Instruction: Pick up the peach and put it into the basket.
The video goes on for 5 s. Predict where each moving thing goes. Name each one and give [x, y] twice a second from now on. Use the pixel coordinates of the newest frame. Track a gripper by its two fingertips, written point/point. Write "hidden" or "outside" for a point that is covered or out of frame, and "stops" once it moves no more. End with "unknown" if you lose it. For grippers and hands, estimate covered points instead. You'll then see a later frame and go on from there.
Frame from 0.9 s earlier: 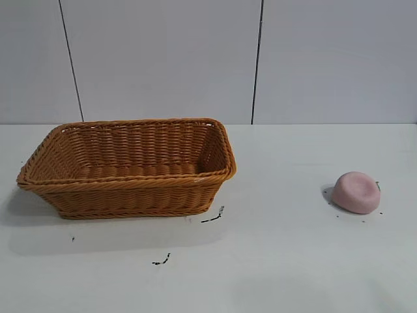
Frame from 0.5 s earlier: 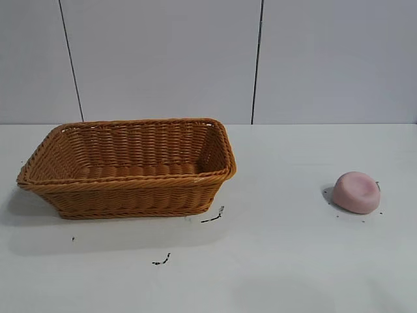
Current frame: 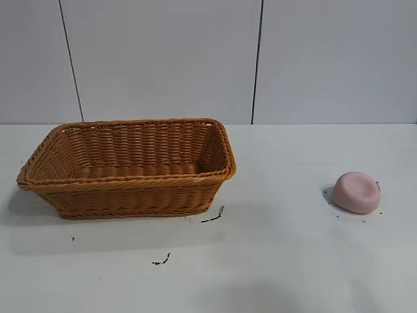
pink peach: [356, 192] [356, 192] [356, 192] [356, 192] [356, 192] [356, 192] [357, 190] [350, 137] [320, 58] [211, 64] [154, 143]
black gripper: outside [369, 128]/[416, 130] [342, 155]/[400, 157] [325, 184]/[386, 186] [322, 189]/[382, 191] [328, 192]/[382, 194] [347, 190]/[374, 183] [343, 139]/[366, 128] [313, 60]/[337, 47] [204, 66]/[227, 52] [149, 148]/[168, 134]

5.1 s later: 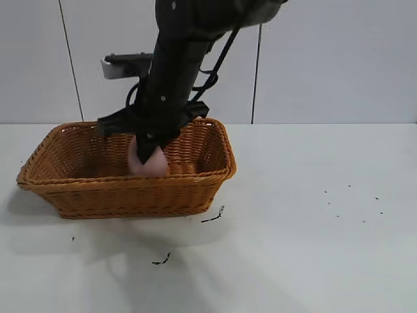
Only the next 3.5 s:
pink peach: [147, 158] [143, 174] stops
black gripper: [143, 164]/[161, 150] [121, 167]/[173, 151] [128, 76]/[187, 69] [250, 65]/[303, 64] [302, 64]/[357, 65] [346, 35]/[404, 38] outside outside

